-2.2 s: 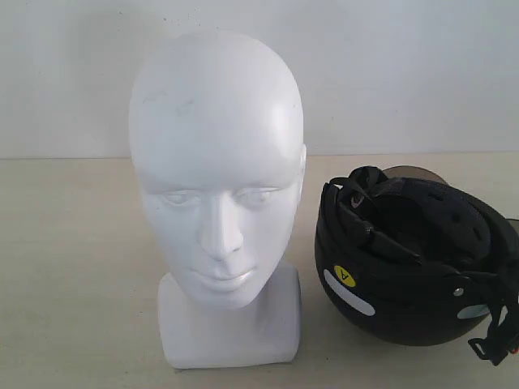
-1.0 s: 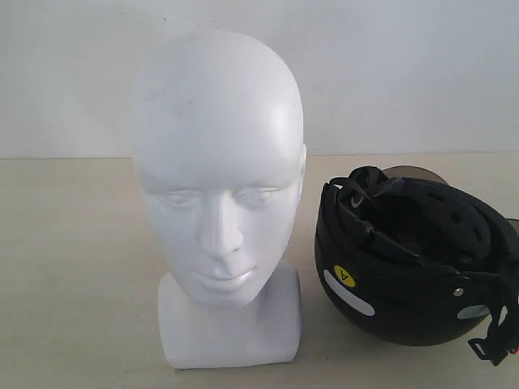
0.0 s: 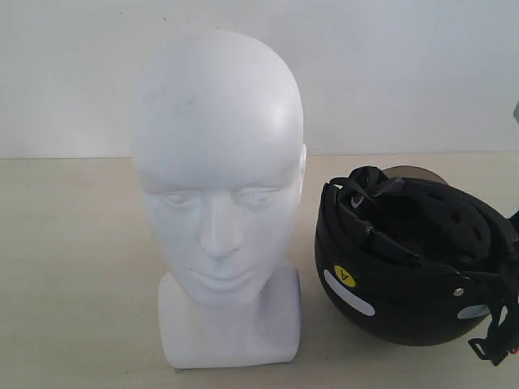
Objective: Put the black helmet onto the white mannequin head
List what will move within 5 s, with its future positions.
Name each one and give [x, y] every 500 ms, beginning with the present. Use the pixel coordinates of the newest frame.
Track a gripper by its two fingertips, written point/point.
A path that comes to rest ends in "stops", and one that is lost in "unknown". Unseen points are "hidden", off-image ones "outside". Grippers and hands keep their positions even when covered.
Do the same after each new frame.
black helmet with tinted visor: [417, 256] [417, 256] [421, 254] [426, 252] [434, 254] [442, 258] [440, 259] [437, 259] [436, 259] [437, 259] [438, 255]
right gripper: outside [487, 241]/[503, 280] [482, 253]/[500, 287] [477, 265]/[497, 295] [481, 276]/[501, 303] [492, 282]/[512, 306] [467, 275]/[479, 306] [405, 264]/[417, 305] [366, 261]/[378, 304] [345, 266]/[341, 311] [341, 258]/[332, 301]

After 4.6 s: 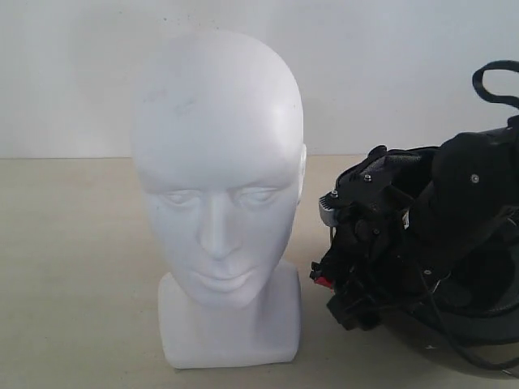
black helmet with tinted visor: [438, 259] [438, 254] [460, 187] [482, 120] [495, 75] [504, 46] [512, 16] hidden hidden hidden hidden
right gripper: [341, 267]/[337, 312] [341, 255]/[331, 298] [363, 178]/[350, 221] [385, 100]/[369, 143] outside outside outside outside outside outside outside

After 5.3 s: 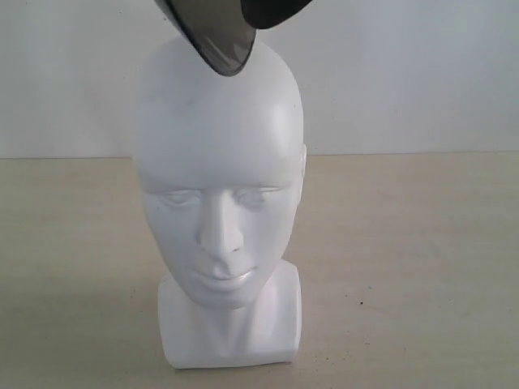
black helmet with tinted visor: [235, 0] [159, 0] [94, 12] [79, 18] [84, 36] [104, 42] [129, 31] [150, 77] [157, 86] [162, 73] [162, 85]
right gripper: outside outside outside outside outside outside outside [247, 0]/[255, 45] [253, 0]/[258, 45] [264, 0]/[264, 45] [251, 4]/[259, 53]

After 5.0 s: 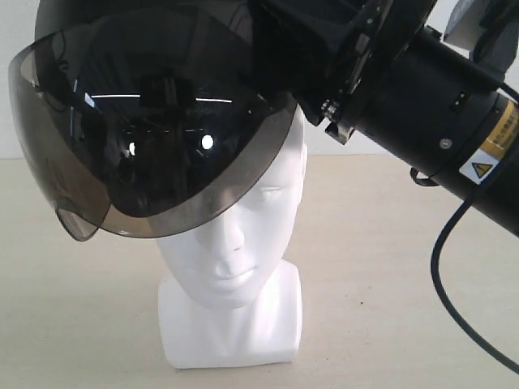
black helmet with tinted visor: [162, 85] [169, 109] [174, 105] [180, 101] [190, 115] [199, 120] stops
right gripper: [251, 4]/[259, 53] [253, 18]/[268, 69] [264, 23]/[276, 71] [274, 28]/[284, 73] [294, 57]/[306, 92] [343, 75]/[353, 100] [362, 50]/[391, 84] [385, 75]/[418, 107] [356, 87]/[368, 120] [348, 103]/[350, 129] [356, 118]/[357, 136]

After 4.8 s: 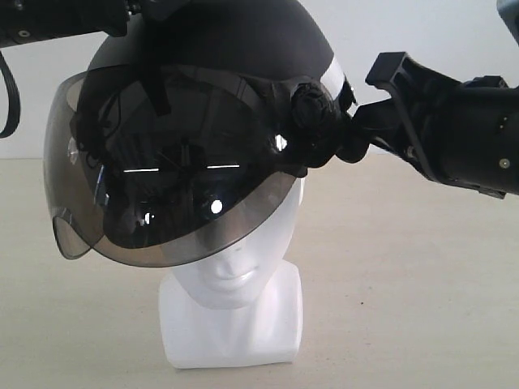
black helmet with tinted visor: [203, 122] [203, 123] [203, 126] [203, 126] [203, 126] [203, 126] [201, 126] [199, 127] [201, 131] stops
left gripper: outside outside [239, 0]/[219, 8] [239, 0]/[219, 8] [239, 0]/[219, 8] [239, 0]/[219, 8] [247, 7]/[227, 16] [254, 17]/[234, 27] [249, 26]/[232, 35] [251, 34]/[234, 41] [257, 36]/[239, 43]
right gripper: [354, 115]/[357, 134] [358, 123]/[358, 139] [375, 142]/[390, 173] [390, 120]/[394, 155] [354, 106]/[345, 134] [338, 112]/[332, 147] [335, 121]/[328, 158] [340, 134]/[332, 168] [349, 143]/[344, 172] [350, 142]/[349, 166] [345, 126]/[342, 155]

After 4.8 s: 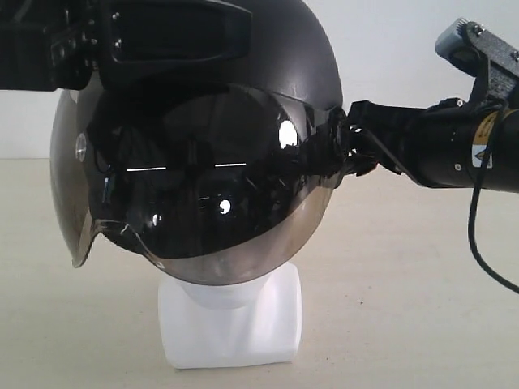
left gripper: [251, 34]/[234, 41] [265, 38]/[245, 45] [280, 42]/[257, 49] [281, 41]/[258, 48] [281, 41]/[258, 47] [281, 42]/[258, 49] outside outside outside outside outside
right gripper: [345, 130]/[341, 158] [346, 121]/[343, 152] [346, 111]/[345, 144] [350, 108]/[353, 138] [355, 107]/[363, 134] [405, 53]/[403, 99] outside outside outside outside outside

